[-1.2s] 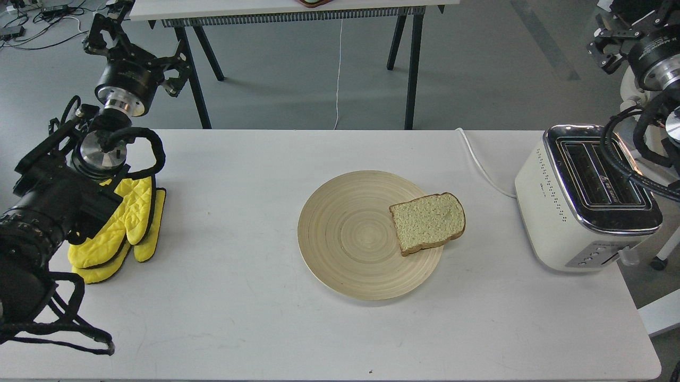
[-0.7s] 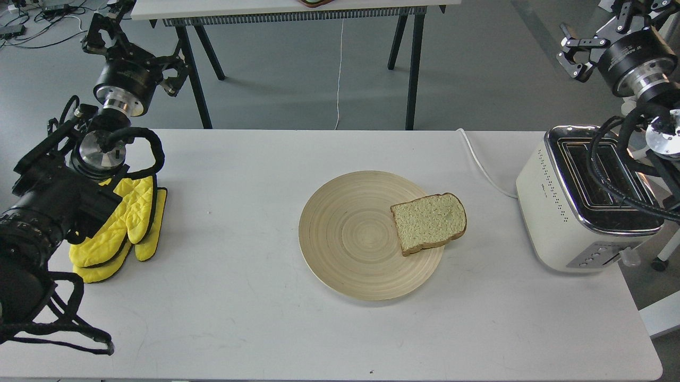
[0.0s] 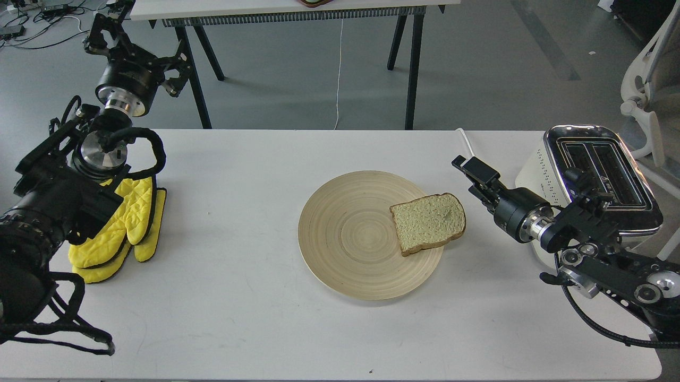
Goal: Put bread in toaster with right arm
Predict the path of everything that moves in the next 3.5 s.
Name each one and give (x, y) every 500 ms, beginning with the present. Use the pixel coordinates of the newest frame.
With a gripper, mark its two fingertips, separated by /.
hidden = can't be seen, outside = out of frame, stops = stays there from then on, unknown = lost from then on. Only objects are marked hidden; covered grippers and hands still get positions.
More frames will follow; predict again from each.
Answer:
slice of bread: (427, 223) (426, 222) (432, 209) (499, 156) (601, 117) (611, 159) (597, 166) (584, 172)
robot's right gripper: (457, 155)/(471, 180) (450, 203)/(464, 217) (448, 211)/(449, 211) (510, 130)/(511, 130) (647, 101)/(647, 101) (628, 140)/(641, 143) (611, 76)/(645, 97) outside/(560, 24)

